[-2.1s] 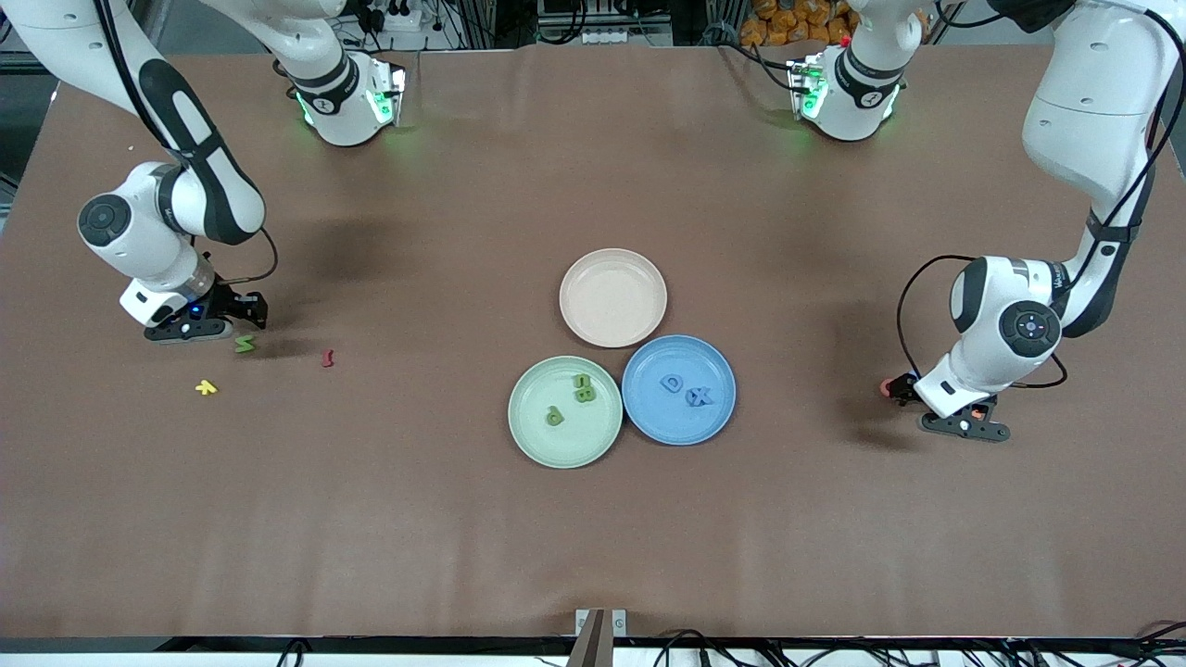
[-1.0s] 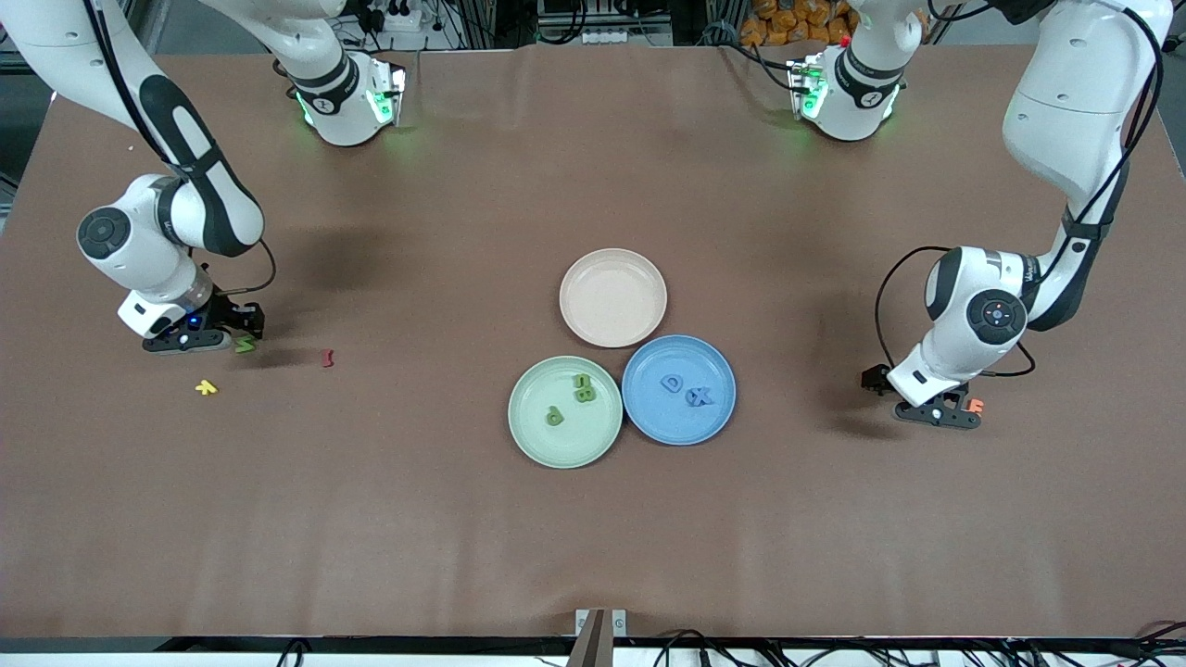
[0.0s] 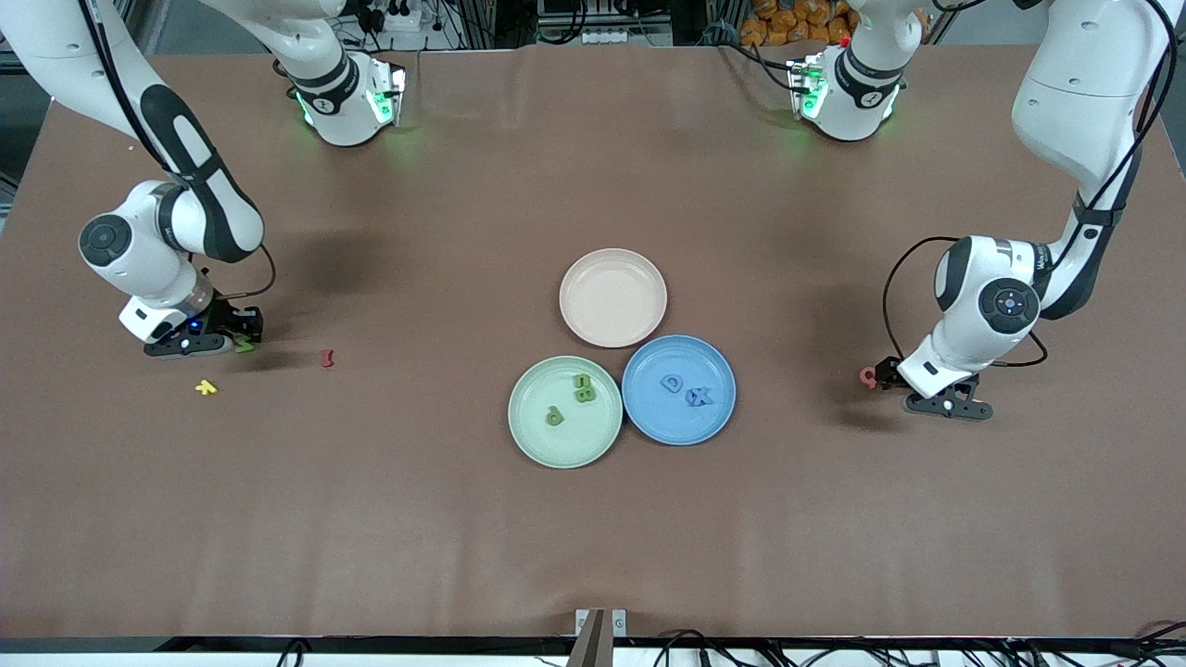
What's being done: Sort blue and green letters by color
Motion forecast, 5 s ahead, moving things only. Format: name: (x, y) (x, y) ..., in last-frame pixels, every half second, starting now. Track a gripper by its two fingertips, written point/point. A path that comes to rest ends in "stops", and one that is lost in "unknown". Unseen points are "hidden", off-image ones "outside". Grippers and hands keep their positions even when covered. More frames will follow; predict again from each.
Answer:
green letter N: (245, 343) (245, 343) (267, 346) (357, 351) (484, 352) (561, 363) (577, 379) stops
robot's right gripper: (230, 340)/(256, 338) (233, 345)/(251, 343) (254, 345)/(271, 344) (344, 347)/(362, 352) (484, 345)/(501, 354) (565, 348)/(580, 358) (554, 348)/(585, 368) (520, 348)/(563, 377) (457, 308)/(512, 331) (342, 256)/(411, 262) (206, 236)/(281, 229)

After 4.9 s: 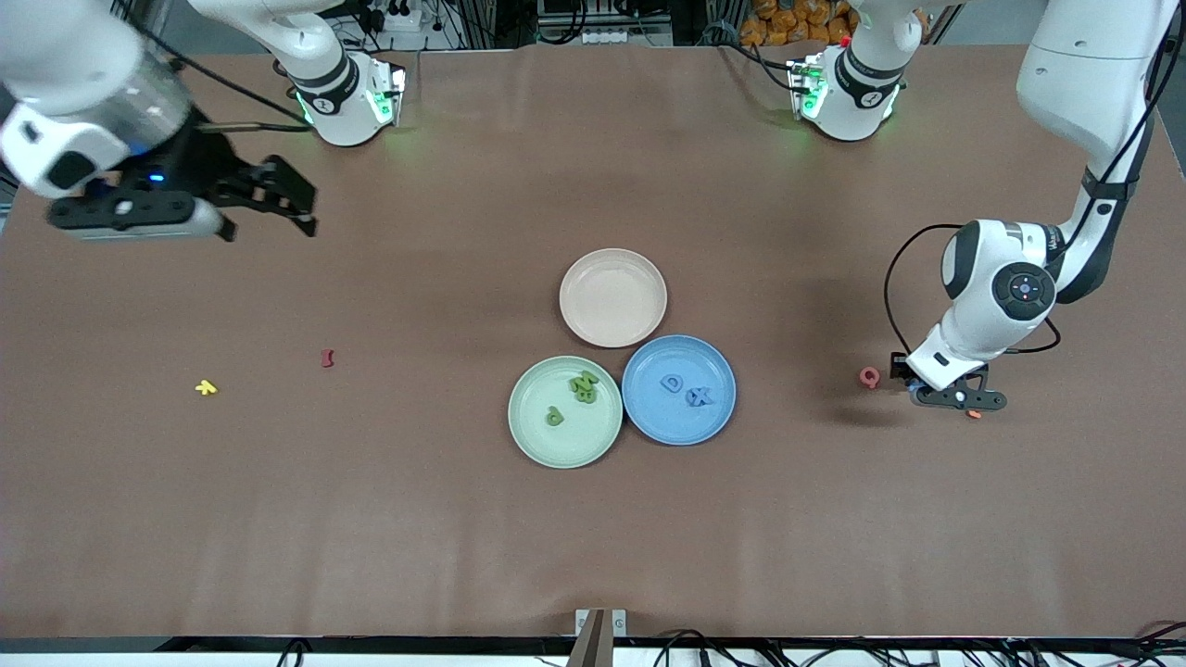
blue letter: (910, 384) (851, 382) hidden hidden hidden hidden (706, 371) stops
robot's left gripper: (906, 381)/(924, 383) (829, 377)/(848, 377) (754, 368)/(772, 366) (700, 373)/(717, 369) (689, 379)/(716, 371) (683, 384)/(731, 369) (777, 419)/(829, 407) (884, 433)/(940, 429) (923, 429)/(980, 428) (969, 410)/(1032, 405) (1031, 316)/(1106, 310)
robot's right gripper: (238, 234)/(312, 229) (116, 240)/(193, 231) (101, 240)/(177, 231) (96, 236)/(173, 229) (109, 239)/(185, 232) (122, 246)/(196, 239) (128, 243)/(203, 235) (127, 241)/(201, 233) (121, 240)/(197, 231) stops

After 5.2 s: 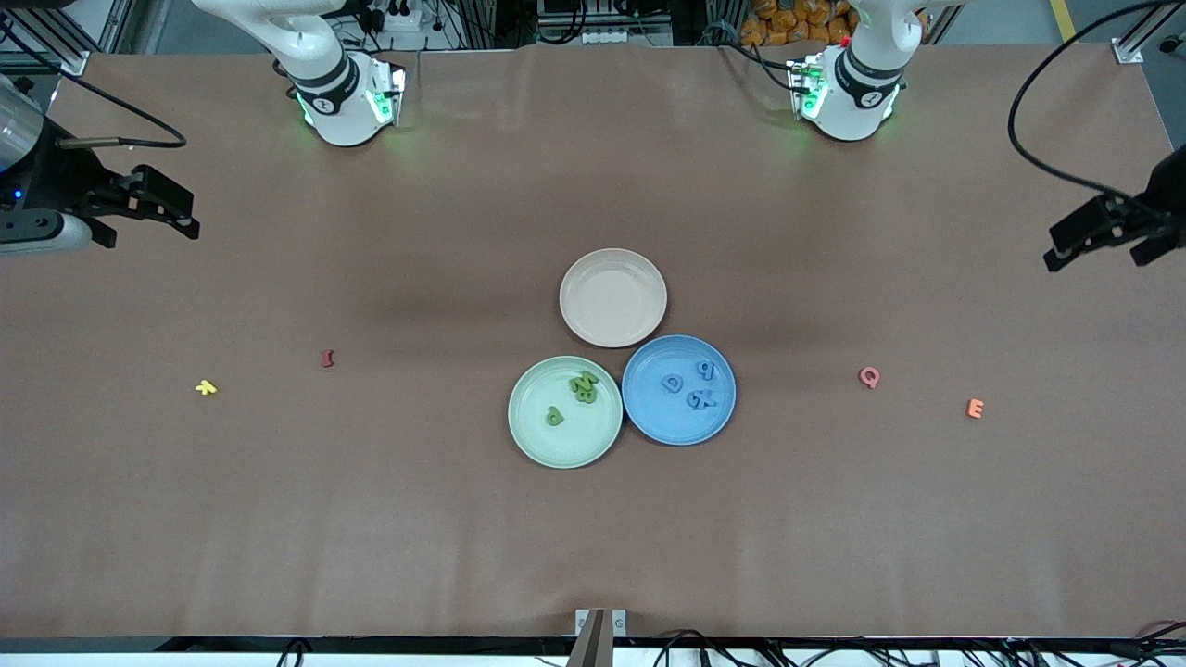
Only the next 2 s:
robot's left gripper: (1050, 267)/(1130, 260) (1052, 229)/(1134, 223) (1021, 239)/(1098, 235) (1024, 244)/(1102, 240) (1030, 244)/(1107, 240)
robot's right gripper: (120, 241)/(195, 232) (129, 243)/(204, 234) (139, 246)/(213, 236) (145, 252)/(219, 243) (136, 255)/(211, 247)

